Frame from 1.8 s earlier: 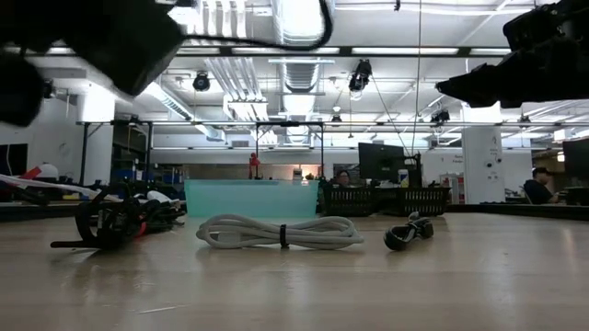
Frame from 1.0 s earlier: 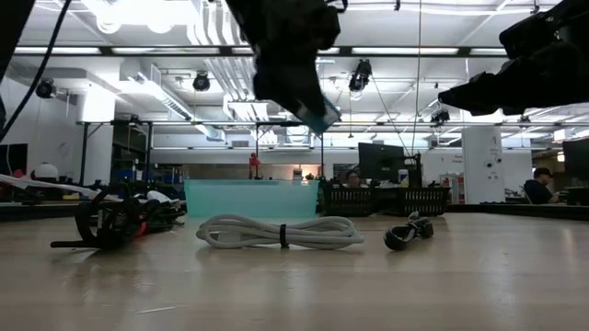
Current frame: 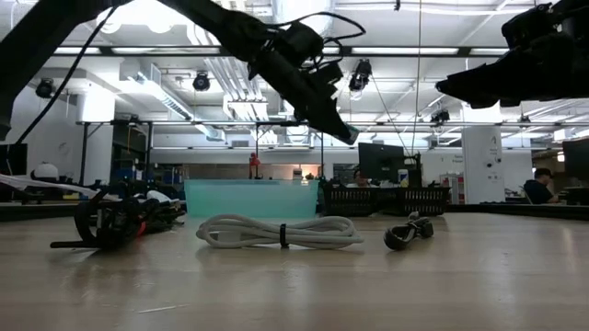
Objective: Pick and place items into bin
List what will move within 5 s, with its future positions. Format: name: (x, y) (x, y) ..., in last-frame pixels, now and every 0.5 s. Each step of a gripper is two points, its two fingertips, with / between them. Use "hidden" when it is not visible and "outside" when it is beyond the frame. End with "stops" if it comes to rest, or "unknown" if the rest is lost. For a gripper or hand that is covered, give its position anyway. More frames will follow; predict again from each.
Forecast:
small blue and white box: (345, 133) (344, 152) (343, 171) hidden hidden hidden hidden hidden hidden hidden hidden
robot's left gripper: (344, 137)/(347, 136) (340, 156)/(344, 156) (339, 164)/(344, 164) (341, 161)/(346, 162) (345, 100)/(349, 97) (263, 112)/(263, 104) (177, 171)/(173, 170) (147, 199)/(141, 201) (139, 207)/(133, 210) (156, 186)/(147, 183) (124, 205)/(116, 203)

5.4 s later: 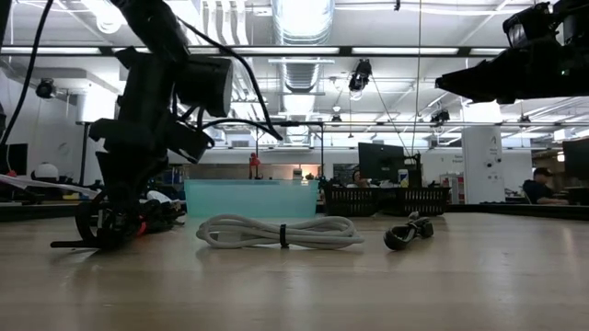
black cable bundle: (153, 214) (176, 194) (230, 154) (265, 131) (254, 144) (245, 165) (239, 196) (237, 208) stops
robot's left gripper: (127, 219)/(120, 219) (130, 221)/(129, 221) (231, 156)/(230, 156) (260, 140)/(260, 140) (248, 153)/(248, 154) (242, 159)/(242, 161) (246, 153)/(246, 160) (252, 143)/(259, 147) (212, 151)/(240, 138) (144, 166)/(189, 158) (130, 212)/(177, 204)

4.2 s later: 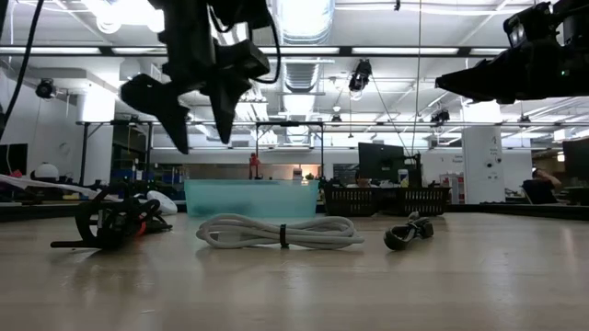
black cable with red tie: (117, 222) (117, 222) (118, 222) (143, 203) (207, 158) (272, 113) (273, 116) (273, 141) (283, 164) (286, 187) (286, 191)
robot's left gripper: (189, 154)/(224, 142) (123, 185)/(168, 182) (121, 225)/(168, 217) (115, 232)/(135, 229) (211, 167)/(212, 166) (291, 98)/(291, 98) (286, 101)/(286, 101) (281, 136)/(282, 137) (281, 133)/(286, 137) (285, 122)/(294, 130) (286, 123)/(300, 126)
robot's right gripper: (439, 81)/(432, 84) (439, 86)/(432, 90) (439, 87)/(432, 91) (439, 87)/(432, 91) (439, 85)/(432, 89) (439, 85)/(432, 88) (439, 91)/(433, 97) (446, 125)/(439, 131) (449, 134)/(442, 139) (446, 125)/(439, 129) (446, 125)/(439, 129)

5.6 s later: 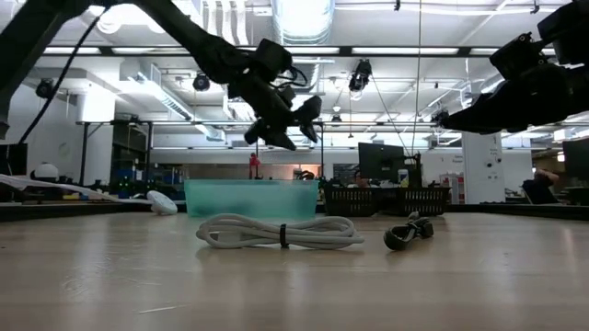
robot's left gripper: (296, 146)/(314, 139) (306, 163)/(324, 158) (298, 167)/(317, 164) (294, 173)/(312, 169) (293, 175)/(311, 170) (297, 178)/(306, 175) (299, 177)/(304, 176) (300, 177)/(300, 177) (305, 174)/(305, 174) (307, 169)/(307, 169) (306, 167)/(320, 163)

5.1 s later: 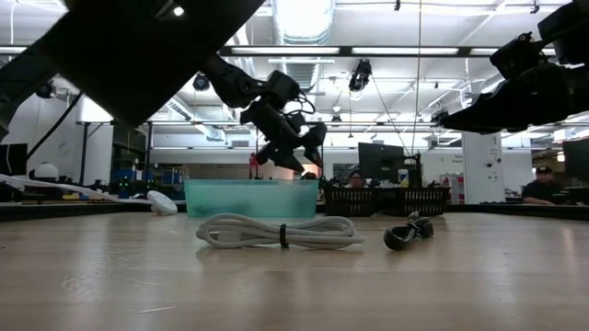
black cable with red tie: (286, 193) (286, 193) (286, 193) (284, 186) (275, 167) (274, 180) (274, 194) (273, 204) stops
white cable with black tie: (280, 233) (280, 233) (280, 233) (280, 233) (280, 233) (280, 233) (280, 233) (280, 233) (280, 233) (280, 233) (286, 219)
robot's left gripper: (305, 169)/(320, 164) (302, 181)/(317, 177) (304, 183)/(313, 181) (308, 174)/(309, 174) (291, 157)/(292, 157) (284, 157)/(287, 158) (306, 138)/(312, 131) (302, 106)/(299, 82) (256, 167)/(254, 151) (250, 227)/(245, 226) (244, 240)/(241, 242)

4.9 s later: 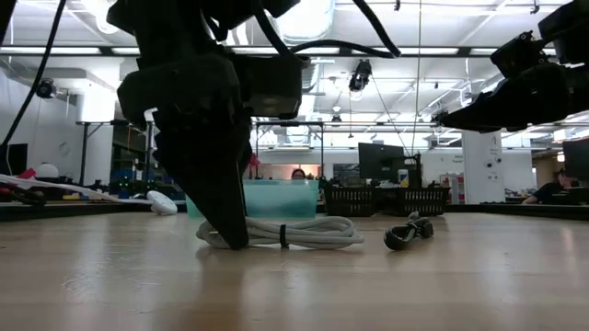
white cable with black tie: (280, 233) (311, 164) (299, 153) (270, 171) (265, 199) stops
robot's left gripper: (244, 241)/(240, 243) (274, 173)/(273, 171) (289, 147)/(289, 148) (257, 165)/(260, 166) (286, 157)/(298, 150) (374, 94)/(386, 68) (410, 151)/(439, 131) (397, 197)/(428, 191) (395, 218)/(424, 212) (399, 242)/(421, 241) (375, 227)/(375, 227)

